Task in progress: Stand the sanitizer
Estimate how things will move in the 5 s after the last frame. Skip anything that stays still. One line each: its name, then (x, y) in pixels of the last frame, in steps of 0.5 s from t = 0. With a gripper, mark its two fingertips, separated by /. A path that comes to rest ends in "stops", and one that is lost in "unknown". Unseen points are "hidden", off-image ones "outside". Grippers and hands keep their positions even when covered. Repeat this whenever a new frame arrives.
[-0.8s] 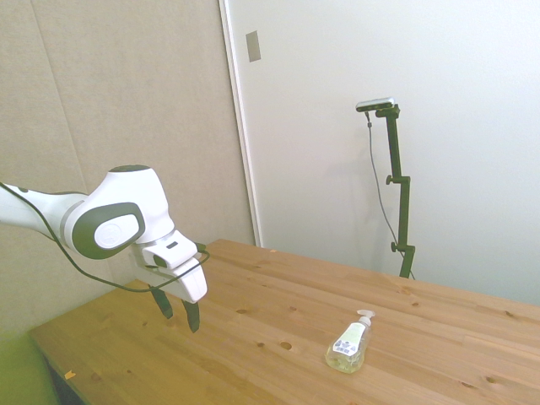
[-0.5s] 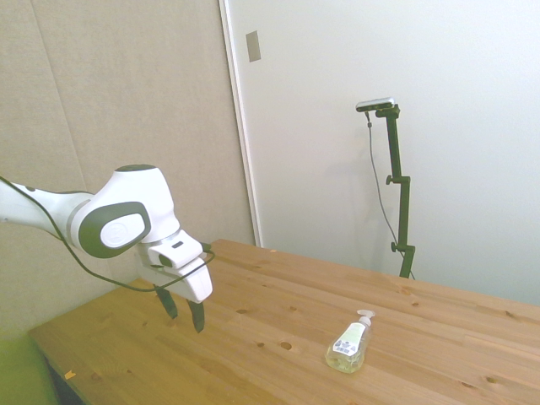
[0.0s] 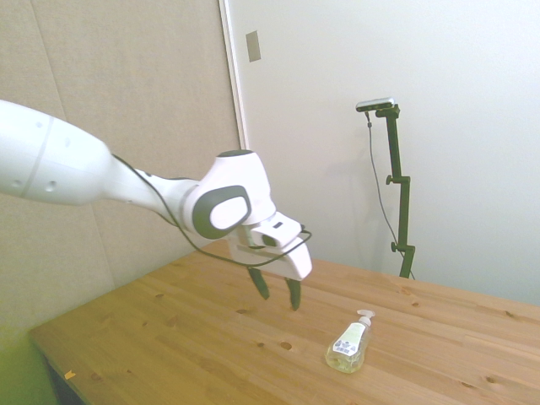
clear sanitizer pump bottle: (349, 345) (349, 345) (349, 345) (349, 345) (349, 345) (348, 344) (345, 340) (344, 320) (327, 301) (317, 298) (305, 288)
gripper: (297, 305)/(270, 295) (353, 296)/(325, 287) (371, 308)/(342, 298) (379, 319)/(350, 308) (381, 322)/(352, 310) (371, 319)/(355, 312) (366, 317)/(356, 312) (368, 290)/(359, 286) (344, 259)/(336, 256) (327, 257)/(320, 254) (309, 244)/(303, 240)

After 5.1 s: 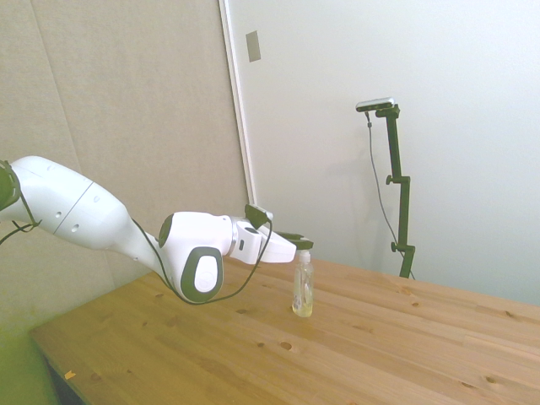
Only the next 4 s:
gripper: (308, 244)/(302, 240) (299, 247)/(294, 243) (296, 251)/(290, 247) (297, 254)/(286, 246) (303, 260)/(286, 245) (305, 256)/(288, 241) (308, 247)/(290, 233) (317, 252)/(295, 239) (287, 216)/(265, 207)

